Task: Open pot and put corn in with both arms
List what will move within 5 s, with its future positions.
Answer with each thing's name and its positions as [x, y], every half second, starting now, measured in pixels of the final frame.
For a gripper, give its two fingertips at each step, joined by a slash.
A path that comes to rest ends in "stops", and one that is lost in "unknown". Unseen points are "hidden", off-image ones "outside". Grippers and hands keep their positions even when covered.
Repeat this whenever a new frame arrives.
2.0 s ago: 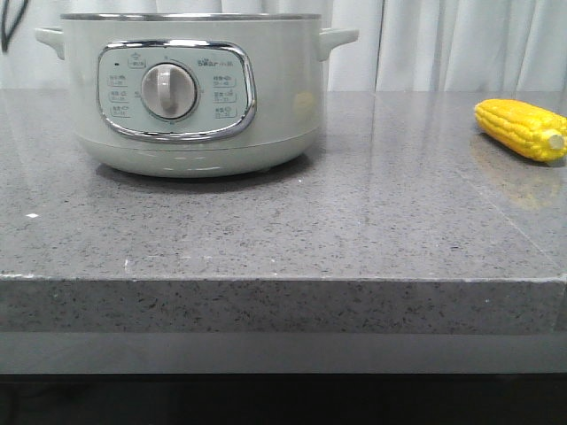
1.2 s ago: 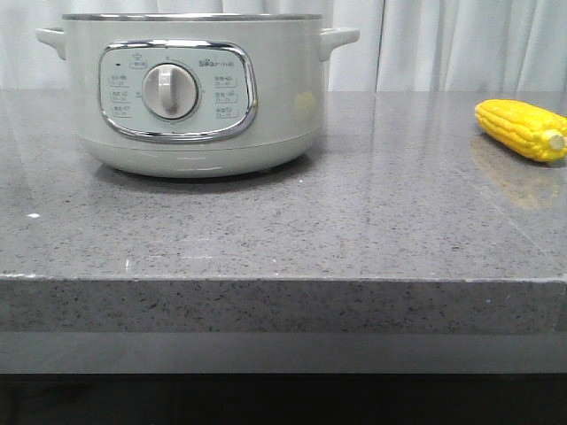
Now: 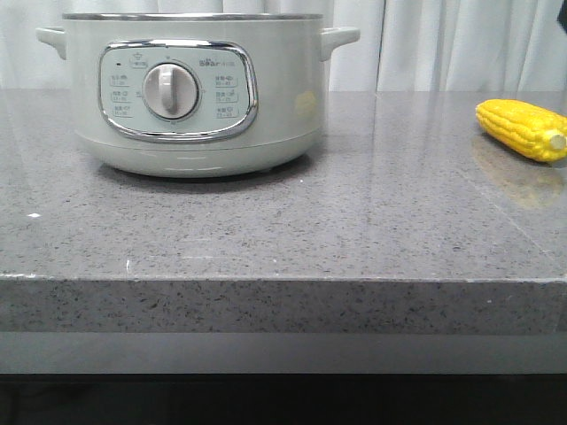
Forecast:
yellow corn cob: [523, 130] [523, 130] [523, 130] [525, 125] [537, 69] [549, 1] hidden [237, 6] [215, 13] hidden hidden
robot's right gripper: outside [526, 77]/outside [504, 116]/[557, 115] [508, 124]/[549, 124] [522, 61]/[565, 60] outside outside outside [220, 9]/[255, 13] [217, 33]/[263, 35] outside

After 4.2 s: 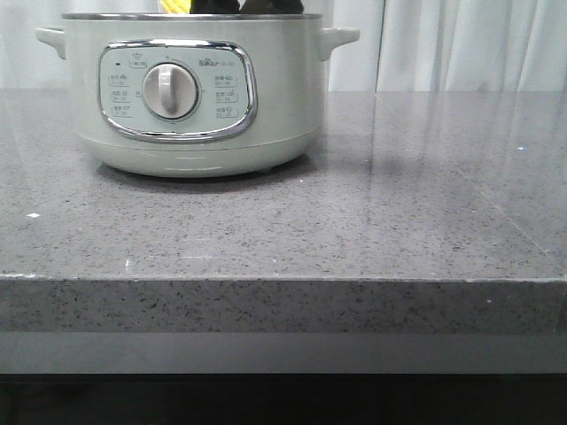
glass pot lid with steel rim: hidden hidden hidden hidden hidden hidden hidden hidden [208, 0] [187, 4] [190, 5]
robot's right gripper: [222, 28]/[257, 30] [216, 18]/[264, 21] outside outside outside outside outside outside stops

